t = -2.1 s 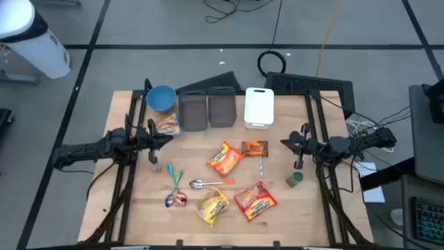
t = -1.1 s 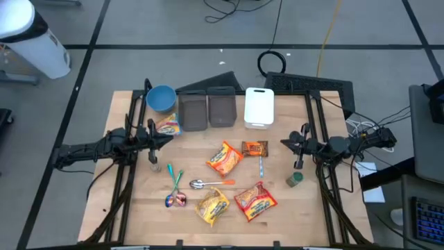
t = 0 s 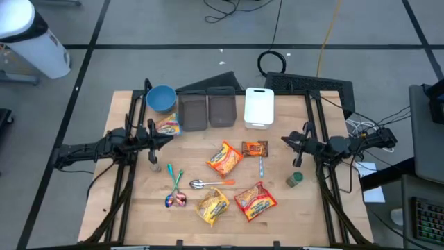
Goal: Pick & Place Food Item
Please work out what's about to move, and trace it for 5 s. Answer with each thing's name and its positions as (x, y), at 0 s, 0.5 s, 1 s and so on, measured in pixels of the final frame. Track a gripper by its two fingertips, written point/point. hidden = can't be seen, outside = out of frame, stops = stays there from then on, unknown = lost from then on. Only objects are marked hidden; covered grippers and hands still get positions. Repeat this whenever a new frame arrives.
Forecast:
robot's left gripper: (174, 137)/(174, 138) (173, 135)/(174, 136) (167, 130)/(167, 131) (149, 110)/(148, 111) (174, 112)/(174, 113) (190, 117)/(190, 118) (215, 129)/(215, 129) (215, 114)/(214, 116) (215, 105)/(214, 111) (212, 117)/(211, 123) (212, 113)/(212, 119)
robot's right gripper: (281, 138)/(281, 138) (287, 131)/(287, 131) (292, 127)/(292, 126) (298, 121)/(298, 121) (267, 124)/(267, 124) (249, 132)/(249, 132) (257, 136)/(257, 135) (263, 137)/(261, 129) (251, 110)/(250, 103) (243, 138)/(247, 136) (251, 141)/(258, 137)

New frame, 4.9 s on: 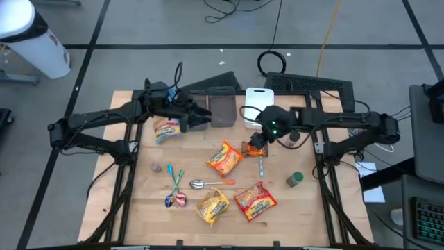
robot's right gripper: (249, 143)/(255, 140) (235, 132)/(239, 123) (244, 144)/(248, 136) (254, 156)/(261, 152) (264, 157)/(271, 156) (264, 156)/(271, 156) (264, 154)/(272, 154) (261, 154)/(269, 153) (261, 154)/(267, 154) (264, 154)/(266, 154) (264, 154)/(264, 154)

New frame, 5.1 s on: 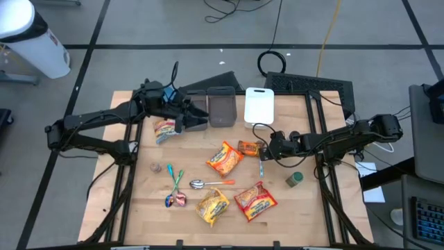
brown and orange snack packet: (251, 149) (251, 149) (251, 149) (250, 149) (246, 149) (246, 144) (246, 139) (243, 136) (236, 138) (229, 140) (227, 139)
robot's left gripper: (209, 115)/(208, 121) (209, 117)/(208, 123) (210, 119)/(209, 126) (210, 118)/(209, 125) (210, 118)/(209, 125) (210, 119)/(209, 126) (210, 122)/(208, 129) (215, 118)/(213, 128) (228, 125)/(224, 134) (231, 122)/(227, 131) (232, 128)/(227, 138)
robot's right gripper: (264, 154)/(264, 154) (262, 154)/(265, 154) (259, 154)/(263, 155) (261, 154)/(261, 154) (256, 154)/(256, 154) (247, 148)/(247, 148) (247, 143)/(247, 143) (244, 140)/(244, 140) (240, 141)/(240, 141) (237, 145)/(237, 145) (234, 144)/(234, 144)

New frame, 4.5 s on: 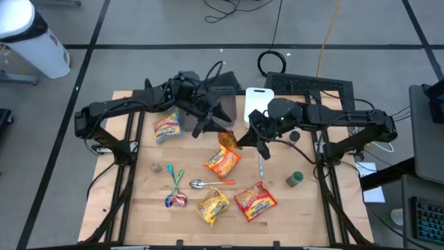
brown and orange snack packet: (229, 140) (227, 139) (225, 139) (222, 142) (221, 140) (219, 132) (216, 125) (210, 120) (209, 115) (218, 110) (222, 106)
robot's left gripper: (231, 122)/(227, 131) (232, 128)/(227, 138) (231, 129)/(226, 138) (229, 134)/(228, 134) (229, 133)/(229, 133) (230, 131)/(230, 131) (216, 114)/(216, 114) (212, 103)/(212, 103) (215, 109)/(215, 109) (219, 97)/(219, 97) (221, 94)/(221, 94)
robot's right gripper: (237, 145)/(237, 145) (234, 144)/(234, 144) (232, 142)/(232, 142) (232, 142)/(232, 142) (231, 141)/(231, 141) (231, 140)/(231, 135) (232, 120)/(233, 113) (225, 115)/(227, 108) (226, 117)/(227, 110) (223, 113)/(223, 106) (217, 111)/(217, 104)

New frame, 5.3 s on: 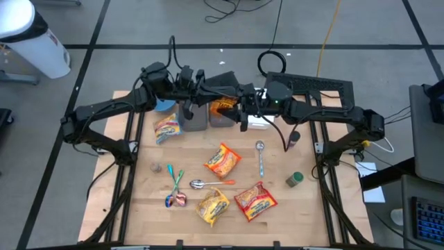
brown and orange snack packet: (223, 106) (224, 108) (225, 109) (225, 110) (226, 113) (226, 117) (227, 120) stops
robot's left gripper: (222, 95)/(221, 95) (223, 97)/(223, 97) (223, 97)/(223, 97) (223, 96)/(221, 100) (212, 87)/(210, 95) (214, 98)/(213, 108) (222, 111)/(221, 120) (225, 108)/(224, 118) (227, 112)/(227, 119) stops
robot's right gripper: (217, 110)/(217, 103) (217, 109)/(217, 105) (217, 110)/(217, 108) (217, 111)/(217, 108) (218, 117)/(218, 115) (220, 121)/(220, 119) (221, 123)/(221, 121) stops

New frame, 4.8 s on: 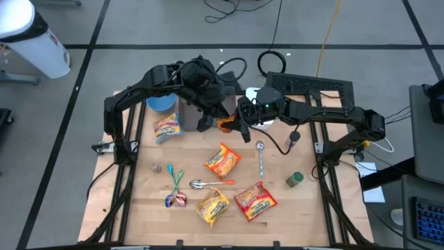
brown and orange snack packet: (227, 122) (227, 122) (227, 122) (227, 122) (226, 122) (222, 121) (206, 107) (192, 95) (188, 93) (200, 102) (198, 109)
robot's left gripper: (229, 117)/(228, 118) (228, 111)/(228, 117) (228, 112)/(228, 118) (229, 112)/(229, 115) (229, 114)/(229, 114) (227, 115)/(227, 115) (217, 109)/(217, 109) (188, 87)/(188, 87) (190, 87)/(190, 87) (200, 94)/(200, 94) (200, 103)/(200, 103)
robot's right gripper: (221, 125)/(221, 123) (221, 125)/(221, 123) (221, 125)/(221, 123) (221, 125)/(221, 122) (221, 125)/(221, 122) (222, 128)/(222, 121) (232, 107)/(232, 99) (238, 92)/(240, 84) (245, 91)/(247, 86) (253, 99)/(256, 94) (243, 114)/(245, 109)

